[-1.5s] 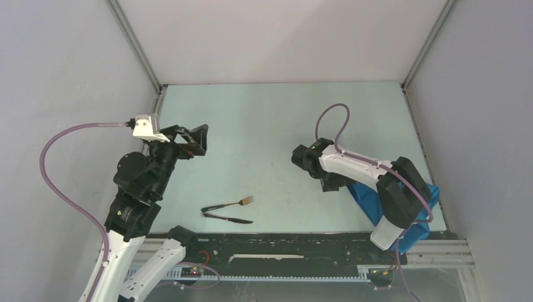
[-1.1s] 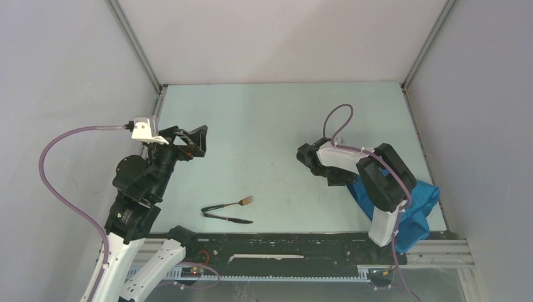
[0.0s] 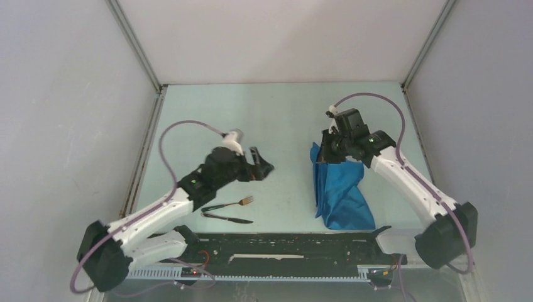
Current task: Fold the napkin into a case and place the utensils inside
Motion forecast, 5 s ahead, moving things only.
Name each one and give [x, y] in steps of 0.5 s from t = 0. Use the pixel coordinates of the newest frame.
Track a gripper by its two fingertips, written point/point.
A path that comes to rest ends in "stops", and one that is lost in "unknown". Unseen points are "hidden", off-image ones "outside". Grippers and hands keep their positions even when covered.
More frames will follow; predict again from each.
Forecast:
blue cloth napkin: [341, 192] [325, 186] [325, 186] [325, 186] [321, 185] [319, 184] [320, 184] [321, 184] [322, 183] [321, 178] [306, 180]
robot's left gripper: [253, 166]/[271, 165] [266, 170]/[280, 169] [233, 178]/[250, 174] [233, 182]/[251, 178] [237, 184]/[256, 180] [284, 194]/[294, 192] [303, 207]/[315, 200] [300, 210]/[310, 202] [309, 206]/[309, 206] [277, 189]/[277, 189] [227, 137]/[227, 137]
robot's right gripper: [316, 160]/[316, 160] [304, 177]/[321, 174] [302, 208]/[309, 204] [301, 209]/[308, 206] [307, 201]/[307, 201] [328, 176]/[328, 176] [332, 174]/[332, 174] [330, 174]/[330, 174] [330, 174]/[330, 174] [337, 169]/[337, 169] [365, 149]/[365, 149]

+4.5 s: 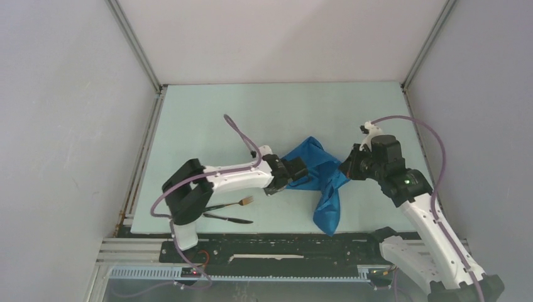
blue cloth napkin: [321, 177] [305, 180] [315, 147] [313, 136] [313, 148] stops
robot's left gripper: [271, 186]/[271, 186] [224, 133]/[224, 133] [216, 95]/[216, 95] [264, 59]/[266, 59] [228, 87]/[251, 83] [242, 157]/[263, 155] [247, 152]/[268, 153] [244, 149]/[264, 150] [247, 153]/[267, 154] stops
robot's right gripper: [339, 167]/[339, 167] [368, 148]/[368, 148] [395, 100]/[395, 100] [383, 84]/[388, 86] [374, 112]/[395, 119] [361, 176]/[377, 189] [369, 186]/[377, 195] [370, 195]/[376, 202] [373, 191]/[382, 202] [371, 199]/[379, 208] [372, 200]/[375, 203]

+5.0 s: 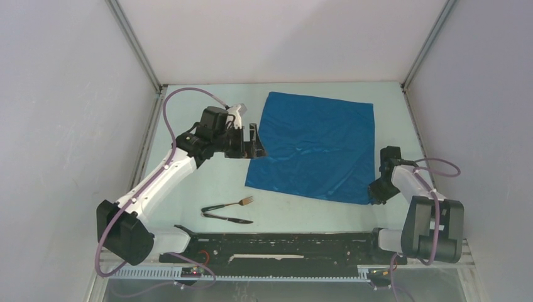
robot's left gripper: [247, 153]/[266, 153] [248, 154]/[267, 154] [251, 159]/[269, 159] [251, 159]/[269, 159] [242, 178]/[259, 174] [241, 190]/[251, 185] [247, 189]/[255, 183] [246, 191]/[254, 186] [252, 187]/[252, 187] [248, 176]/[248, 176] [248, 132]/[248, 132]
robot's right gripper: [373, 200]/[375, 203] [377, 200]/[383, 208] [377, 202]/[383, 211] [379, 204]/[380, 204] [375, 202]/[375, 202] [373, 200]/[373, 200] [373, 200]/[373, 200] [373, 200]/[373, 200] [373, 200]/[373, 200] [369, 191]/[369, 191] [388, 150]/[388, 150]

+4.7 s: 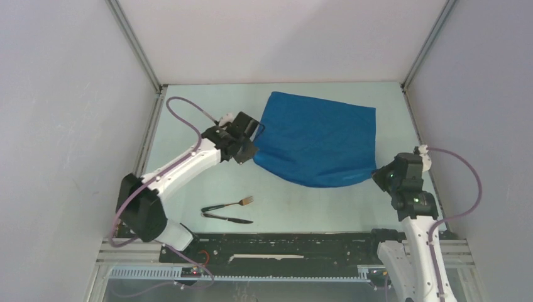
blue cloth napkin: [316, 141] [308, 147] [304, 152] [310, 146] [307, 140] [304, 145] [303, 149] stops
robot's left gripper: [251, 156]/[251, 156] [232, 98]/[232, 98] [255, 62]/[255, 62] [265, 79]/[265, 79] [263, 80]/[263, 80] [253, 126]/[253, 126] [245, 147]/[245, 147] [241, 155]/[241, 155] stops
robot's right gripper: [374, 172]/[374, 172] [415, 141]/[415, 141] [402, 101]/[402, 101] [382, 113]/[382, 113] [378, 106]/[378, 106] [359, 145]/[359, 145] [356, 165]/[356, 165] [355, 175]/[355, 175] [354, 179]/[354, 179] stops

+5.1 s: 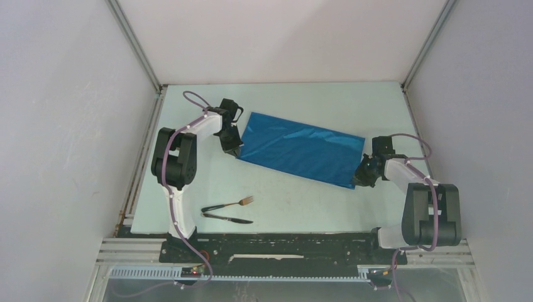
robot's left gripper: [239, 156]/[239, 156] [238, 156]/[238, 156] [239, 156]/[239, 156] [235, 157]/[241, 156] [237, 148]/[246, 145] [241, 156]/[249, 153] stops
robot's right gripper: [352, 182]/[352, 182] [352, 182]/[352, 182] [354, 181]/[354, 181] [350, 179]/[356, 183] [343, 169]/[356, 178] [338, 166]/[351, 176] [341, 168]/[355, 179] [345, 170]/[359, 182] [343, 165]/[355, 177] [337, 171]/[352, 180] [336, 163]/[351, 174]

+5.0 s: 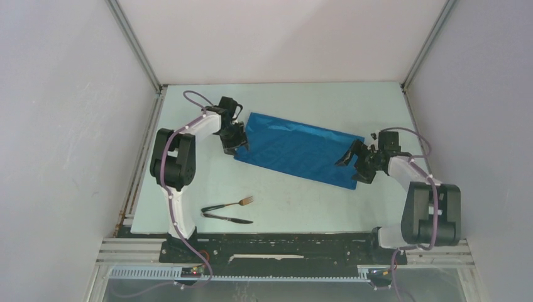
robot's left gripper: [238, 155]/[248, 151] [268, 112]/[278, 102] [262, 112]/[268, 100] [260, 114]/[266, 101] [260, 113]/[266, 100] [259, 113]/[265, 100] [259, 113]/[265, 100] [259, 112]/[265, 99] [275, 120]/[282, 108] [277, 119]/[282, 106] [263, 115]/[267, 101]
robot's right gripper: [336, 164]/[351, 176] [322, 128]/[330, 141] [325, 121]/[331, 134] [330, 118]/[335, 132] [355, 121]/[359, 137] [308, 100]/[318, 110] [281, 109]/[290, 119] [292, 111]/[300, 122] [295, 110]/[302, 121] [295, 110]/[302, 122] [307, 112]/[313, 124]

